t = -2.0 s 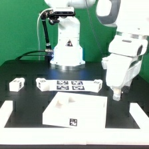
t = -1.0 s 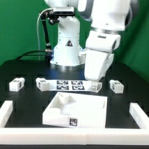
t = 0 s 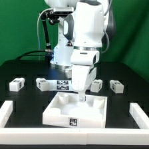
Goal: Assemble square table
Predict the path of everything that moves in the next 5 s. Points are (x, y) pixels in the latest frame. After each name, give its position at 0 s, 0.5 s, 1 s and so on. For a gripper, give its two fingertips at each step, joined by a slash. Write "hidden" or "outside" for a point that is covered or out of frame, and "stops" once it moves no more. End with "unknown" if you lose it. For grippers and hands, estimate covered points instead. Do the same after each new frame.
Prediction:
white square tabletop: (77, 110) (76, 109) (76, 109) (75, 108) (95, 113) (98, 113) (110, 119) stops
gripper: (83, 101)/(87, 95) (84, 103)/(87, 98) (86, 101)/(86, 100) (86, 101)/(86, 100) (94, 104)/(94, 103) (98, 104)/(98, 103) (107, 108)/(106, 107) (108, 110)/(105, 105) (110, 113)/(103, 103) (110, 112)/(103, 103) (117, 93)/(118, 87)

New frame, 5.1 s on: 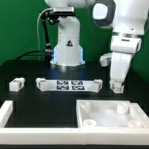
white table leg with tags: (117, 86) (117, 86) (117, 86) (117, 86) (117, 86) (117, 86) (117, 86) (117, 86) (117, 86) (117, 86) (117, 83)
gripper: (118, 91)/(120, 86) (115, 92)/(123, 87) (120, 88)/(136, 86) (117, 82)/(134, 80) (117, 82)/(134, 81) (119, 86)/(136, 85) (115, 85)/(131, 85) (113, 86)/(129, 86) (112, 87)/(125, 87) (115, 87)/(122, 87) (116, 84)/(124, 83)

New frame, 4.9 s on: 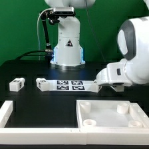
white table leg with tags: (117, 85) (117, 74) (119, 73) (125, 75) (129, 77) (130, 82) (140, 88) (138, 94) (138, 102) (139, 106) (140, 107)
gripper: (115, 85)/(123, 85) (114, 73)/(122, 73) (118, 71)/(127, 70) (120, 71)/(130, 70) (123, 70)/(134, 69) (121, 74)/(132, 73) (134, 80)/(145, 79) (131, 88)/(142, 87) (130, 91)/(141, 90) (133, 96)/(144, 95) (134, 97)/(145, 96)

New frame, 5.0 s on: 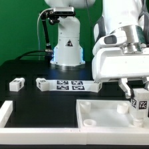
white table leg with tags: (140, 107) (136, 105) (137, 105) (137, 108) (137, 110) (137, 112) stops
gripper: (134, 97)/(145, 96) (130, 95)/(141, 94) (131, 95)/(142, 95) (130, 101)/(141, 100) (129, 103)/(144, 102) (125, 104)/(148, 102) (126, 104)/outside (127, 106)/outside (127, 107)/outside (132, 105)/outside (124, 109)/outside

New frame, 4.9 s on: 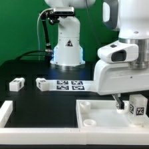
gripper: (124, 108)/(148, 104) (129, 108)/(145, 107) (132, 107)/(144, 108) (135, 107)/(143, 111) (133, 104)/outside (128, 104)/outside (129, 109)/outside (131, 108)/(144, 109) (128, 106)/(135, 109) (128, 104)/(140, 110) (124, 106)/outside

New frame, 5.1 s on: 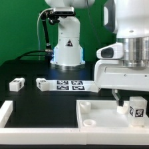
gripper: (124, 106)/outside (127, 106)/outside (134, 106)/(145, 109) (140, 106)/(143, 111) (136, 104)/(148, 112) (130, 105)/outside (123, 107)/outside (130, 107)/(142, 108) (131, 105)/(139, 110) (133, 104)/(134, 109) (132, 103)/(132, 110)

